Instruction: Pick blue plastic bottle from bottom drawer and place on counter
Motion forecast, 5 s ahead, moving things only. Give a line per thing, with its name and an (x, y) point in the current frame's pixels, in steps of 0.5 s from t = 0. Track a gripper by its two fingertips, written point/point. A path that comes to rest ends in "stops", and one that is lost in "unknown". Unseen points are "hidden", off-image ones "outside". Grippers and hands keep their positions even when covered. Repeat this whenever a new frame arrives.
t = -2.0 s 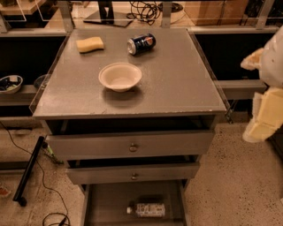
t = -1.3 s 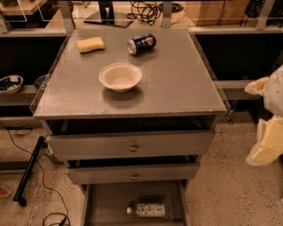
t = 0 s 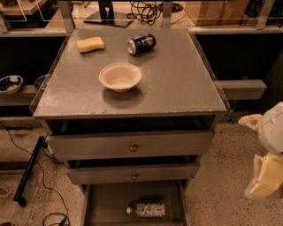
robot gripper: (239, 122)/(247, 196) (221, 138)/(230, 213) (216, 144)/(223, 218) (206, 151)/(211, 216) (202, 153)/(205, 214) (201, 152)/(202, 212) (197, 154)/(197, 211) (190, 161)/(190, 214) (188, 163)/(188, 217) (182, 169)/(182, 220) (175, 174)/(175, 223)

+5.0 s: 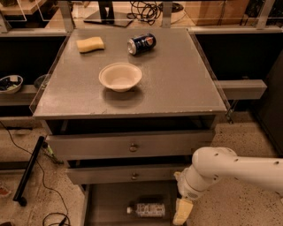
robot gripper: (175, 174)/(175, 223) (173, 177)/(173, 224) (170, 180)/(170, 224) (167, 183)/(166, 224) (163, 186)/(163, 224) (159, 189)/(159, 224) (156, 191)/(155, 224) (150, 190)/(149, 224) (150, 192)/(149, 224) (147, 196)/(148, 224) (146, 198)/(147, 224)

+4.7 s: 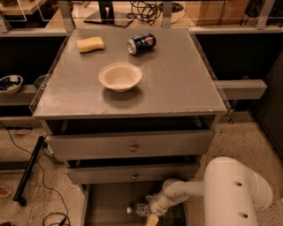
clear plastic water bottle: (147, 210) (146, 212) (145, 215) (144, 218) (144, 220) (145, 218) (146, 216) (149, 215) (151, 216) (152, 217) (157, 214)
robot gripper: (146, 197)/(147, 224) (145, 201)/(146, 224) (144, 206)/(144, 224) (143, 209)/(144, 224) (143, 211)/(143, 224) (144, 209)/(144, 224) (145, 207)/(145, 222) (147, 205)/(148, 221) (149, 205)/(149, 223) (150, 206)/(151, 224) (154, 203)/(155, 223)

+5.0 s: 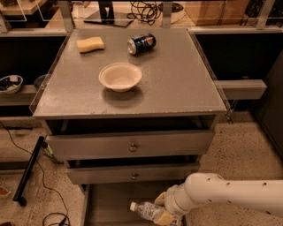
clear plastic water bottle: (157, 214) (159, 212) (159, 209) (161, 199) (163, 194) (164, 182) (165, 170) (169, 166) (174, 162) (179, 151) (187, 143)
robot gripper: (154, 203)/(155, 223) (155, 201)/(156, 221) (157, 197)/(157, 218) (159, 187)/(159, 208) (160, 182)/(161, 204) (161, 170)/(162, 193) (161, 158)/(161, 182) (165, 153)/(165, 178) (169, 149)/(169, 173) (174, 138)/(174, 163) (182, 129)/(181, 155)

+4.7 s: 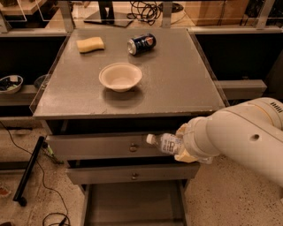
clear plastic water bottle: (180, 147) (190, 141) (197, 135) (201, 128) (203, 116) (204, 110) (202, 103) (199, 95) (196, 86) (189, 81) (180, 83)
robot gripper: (176, 134)/(175, 159) (185, 127)/(184, 154) (191, 121)/(190, 148) (195, 113)/(194, 140) (197, 101)/(196, 128) (198, 94)/(197, 122) (196, 87)/(195, 114) (193, 80)/(193, 106) (190, 72)/(190, 96) (183, 68)/(185, 90) (175, 72)/(177, 92)

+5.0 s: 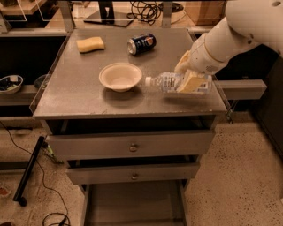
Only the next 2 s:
clear plastic water bottle: (180, 83) (176, 86) (174, 87) stops
robot gripper: (175, 72)/(177, 92) (171, 75)/(174, 94) (169, 76)/(173, 95) stops

